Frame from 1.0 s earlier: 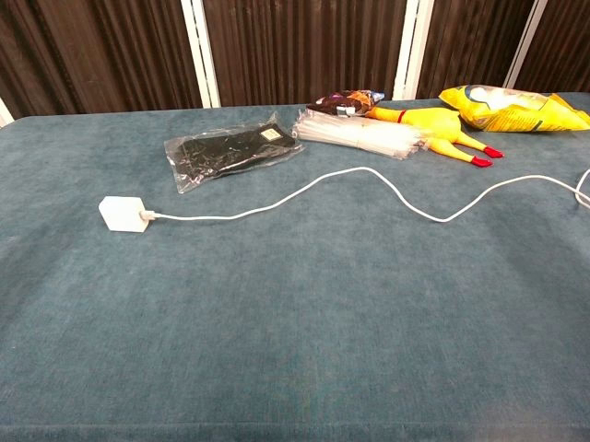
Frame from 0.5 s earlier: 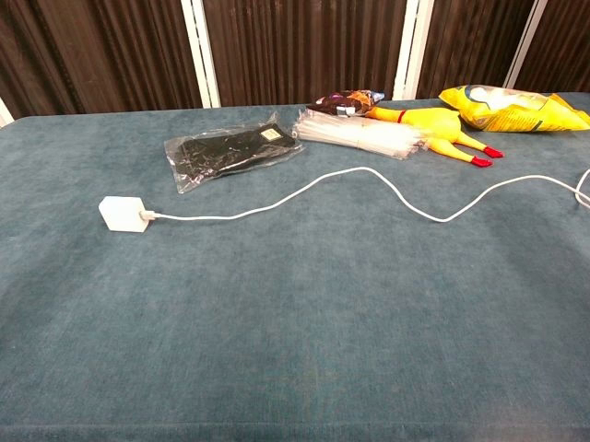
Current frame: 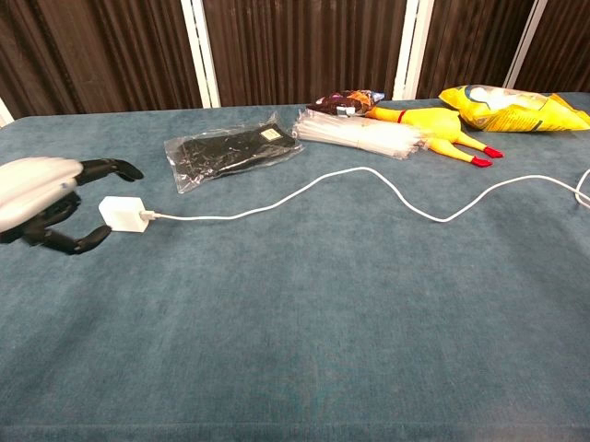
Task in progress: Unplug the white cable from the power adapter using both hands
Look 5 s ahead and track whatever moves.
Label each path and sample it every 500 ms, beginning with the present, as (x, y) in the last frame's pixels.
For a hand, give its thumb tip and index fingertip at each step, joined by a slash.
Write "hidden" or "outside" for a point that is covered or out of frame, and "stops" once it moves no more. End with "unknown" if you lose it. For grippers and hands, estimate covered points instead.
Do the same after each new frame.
white power adapter: (124, 214) (124, 214) (123, 215) (127, 214) (150, 218) (176, 226) (210, 237) (236, 237) (246, 232) stops
white cable: (394, 189) (394, 189) (394, 189) (397, 188) (400, 192) (407, 197) (415, 201) (421, 203) stops
left robot hand: (110, 227)/(142, 177) (122, 216)/(144, 184) (117, 223)/(131, 198) (123, 223)/(131, 199) (144, 228)/(155, 199) (170, 237)/(178, 205) (205, 250)/(211, 215) (232, 250)/(237, 215) (242, 245)/(247, 210) stops
right robot hand: outside outside outside outside (459, 262)/(430, 191) (357, 240)/(344, 182) (308, 231)/(307, 191) (294, 229)/(298, 201) (292, 233)/(295, 209) (288, 235)/(296, 215) (279, 238)/(288, 220)

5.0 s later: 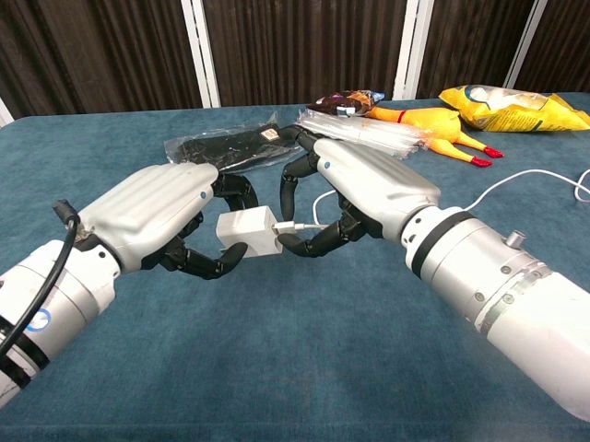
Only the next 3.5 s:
white power adapter: (249, 232) (246, 228) (244, 225) (241, 226) (174, 213) (143, 229) stops
white cable: (423, 203) (423, 203) (423, 204) (424, 205) (432, 208) (440, 211) (443, 215) (447, 216)
left robot hand: (245, 246)/(252, 210) (242, 242)/(249, 206) (241, 239)/(247, 203) (236, 239)/(243, 204) (171, 223)/(177, 196) (139, 239)/(147, 214) (129, 235)/(153, 176) (42, 222)/(77, 143)
right robot hand: (279, 238)/(288, 220) (274, 234)/(285, 218) (279, 225)/(291, 210) (298, 215)/(310, 200) (362, 211)/(372, 198) (396, 217)/(396, 204) (432, 240)/(404, 145) outside

